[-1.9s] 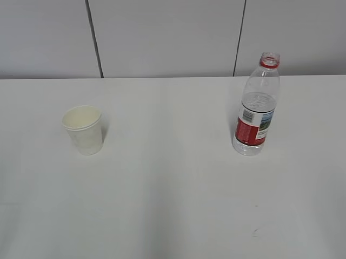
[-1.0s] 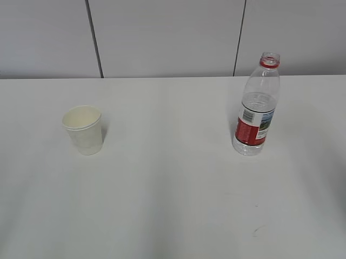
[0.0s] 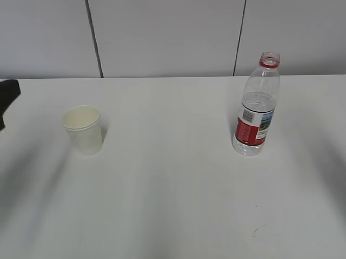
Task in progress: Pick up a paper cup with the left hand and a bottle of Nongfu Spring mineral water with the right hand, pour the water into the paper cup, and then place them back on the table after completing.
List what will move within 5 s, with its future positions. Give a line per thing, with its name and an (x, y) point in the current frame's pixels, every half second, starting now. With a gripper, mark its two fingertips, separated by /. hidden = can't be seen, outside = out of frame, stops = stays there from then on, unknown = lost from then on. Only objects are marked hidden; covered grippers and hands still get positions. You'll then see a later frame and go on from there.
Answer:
robot's left gripper: outside/(11, 85) (25, 112)/(52, 119) (47, 139)/(70, 146) (52, 145)/(75, 152) (62, 140)/(88, 147) (79, 133)/(102, 139) (82, 133)/(101, 137) stops
robot's right gripper: outside outside outside outside outside outside outside outside (293, 121)/(323, 114) (277, 130)/(304, 124) (285, 126)/(313, 122)

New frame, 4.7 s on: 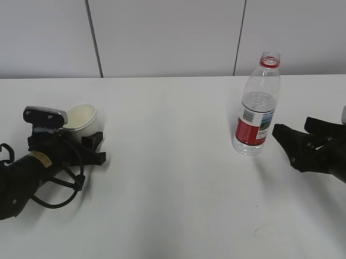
white paper cup: (82, 128) (82, 128) (83, 128) (83, 128) (84, 129) (85, 129) (99, 134) (121, 138) (164, 134) (181, 136) (189, 139)
clear water bottle with red label: (257, 106) (257, 106) (257, 106) (257, 104) (257, 103) (256, 103) (255, 101) (251, 101) (247, 98) (243, 97) (245, 100)
robot's left gripper: (84, 133)/(99, 136) (84, 133)/(99, 136) (85, 133)/(100, 137) (85, 133)/(100, 137) (86, 133)/(100, 137) (88, 133)/(102, 137) (103, 138)/(116, 144) (128, 142)/(139, 149) (172, 137)/(183, 147) (188, 138)/(200, 149) (193, 141)/(204, 153)
robot's right gripper: (278, 129)/(305, 124) (285, 125)/(313, 122) (269, 123)/(299, 119) (245, 120)/(270, 114) (230, 112)/(253, 104) (232, 111)/(251, 105) (233, 110)/(248, 105) (231, 111)/(246, 104) (231, 109)/(245, 97) (229, 104)/(240, 89) (229, 106)/(238, 88)

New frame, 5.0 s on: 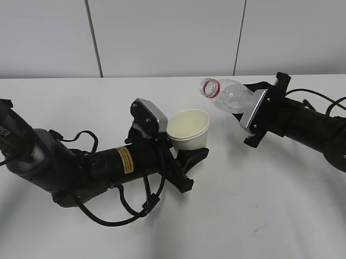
white paper cup: (189, 139) (188, 143) (188, 144) (187, 145) stops
clear water bottle with red label: (245, 100) (246, 96) (246, 89) (246, 85) stops
robot's left gripper: (193, 141)/(204, 153) (192, 145)/(203, 157) (191, 146)/(203, 158) stops
robot's right gripper: (229, 106)/(238, 88) (234, 98)/(241, 79) (238, 91)/(244, 72) (240, 87)/(244, 68) (241, 85)/(244, 67) stops

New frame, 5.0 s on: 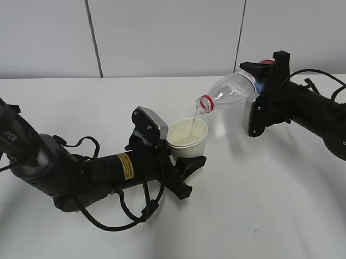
white paper cup: (187, 147) (187, 147) (187, 147) (186, 146) (185, 144) (183, 142) (176, 140) (149, 128) (114, 114) (94, 112) (83, 112)
clear water bottle with red label: (245, 85) (244, 85) (243, 84) (243, 85) (244, 87) (250, 80) (254, 79) (257, 81) (260, 75) stops
robot's left gripper: (191, 148)/(202, 160) (190, 149)/(202, 160) (190, 149)/(202, 160) (190, 148)/(201, 160) (188, 147)/(200, 157) (186, 144)/(198, 155) (185, 144)/(197, 155) (159, 132)/(171, 141) (117, 118)/(129, 124) (91, 110)/(103, 115) (85, 115)/(98, 120)
robot's right gripper: (241, 84)/(244, 66) (238, 84)/(241, 66) (237, 84)/(241, 66) (237, 84)/(242, 66) (236, 90)/(244, 71) (234, 87)/(249, 75) (236, 92)/(252, 86) (239, 93)/(255, 88) (240, 84)/(256, 79) stops

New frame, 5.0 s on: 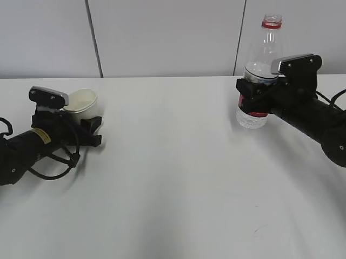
clear water bottle with red label: (260, 74) (258, 74) (258, 74) (259, 74) (259, 81) (258, 89) (255, 93) (251, 95) (248, 98) (246, 101) (246, 101)
robot's left gripper: (85, 116)/(98, 120) (84, 115)/(98, 119) (71, 102)/(95, 108) (69, 107)/(93, 113) (58, 126)/(84, 131) (60, 126)/(85, 132) (61, 127)/(85, 132) (62, 127)/(86, 132) (63, 131)/(87, 137) (62, 135)/(86, 141) (63, 135)/(87, 142)
robot's right gripper: (240, 83)/(256, 79) (238, 84)/(254, 80) (238, 84)/(254, 80) (239, 84)/(255, 79) (239, 85)/(255, 80) (238, 97)/(253, 95) (238, 99)/(253, 97) (233, 103)/(247, 99) (222, 111)/(245, 104) (223, 117)/(246, 109) (231, 119)/(255, 111)

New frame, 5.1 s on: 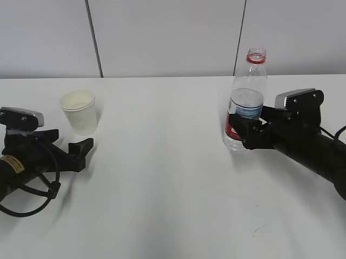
robot's left gripper: (63, 135)/(87, 142) (60, 131)/(84, 138) (55, 135)/(80, 142) (36, 115)/(64, 123) (24, 131)/(50, 135) (8, 166)/(35, 171) outside outside/(1, 166) outside outside outside
robot's right gripper: (232, 119)/(256, 111) (245, 125)/(271, 119) (256, 118)/(283, 111) (268, 112)/(297, 104) (293, 128)/(325, 124) (341, 134)/outside outside outside outside outside outside

